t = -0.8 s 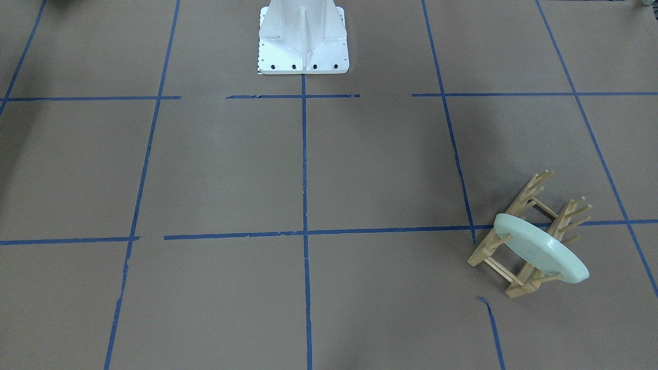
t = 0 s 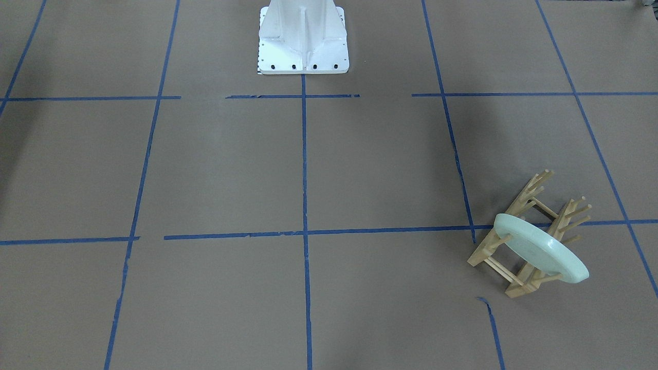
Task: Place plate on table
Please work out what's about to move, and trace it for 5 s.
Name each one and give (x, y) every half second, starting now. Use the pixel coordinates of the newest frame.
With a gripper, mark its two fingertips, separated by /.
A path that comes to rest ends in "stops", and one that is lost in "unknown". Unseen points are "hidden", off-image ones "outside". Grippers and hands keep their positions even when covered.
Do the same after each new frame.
pale green plate: (541, 249) (541, 249) (541, 249) (541, 249) (541, 249) (541, 249) (543, 249) (554, 250) (555, 246) (539, 232) (522, 218)
wooden dish rack: (528, 236) (528, 236) (528, 236) (528, 236) (528, 236) (528, 236) (530, 237) (538, 240) (543, 241) stops
robot's left gripper: outside outside outside outside/(650, 176) (602, 207)/(586, 213) (576, 232)/(559, 240) (563, 247)/(546, 256) (555, 252)/(546, 257) (562, 239)/(561, 240) (562, 212)/(561, 212) (495, 216)/(494, 217)

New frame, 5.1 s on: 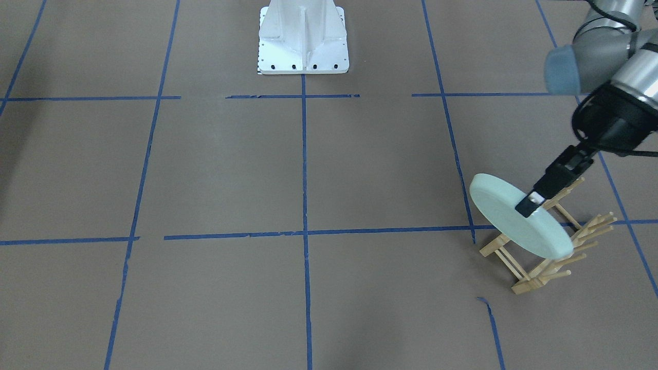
pale green plate: (520, 216) (418, 197) (413, 176) (407, 166) (399, 159) stops
robot's left gripper: (477, 218)/(476, 219) (392, 207)/(391, 208) (386, 178)/(384, 179) (375, 174)/(374, 175) (382, 170)/(369, 180) (413, 172)/(376, 193) (523, 197)/(475, 203) outside/(626, 186) outside outside outside

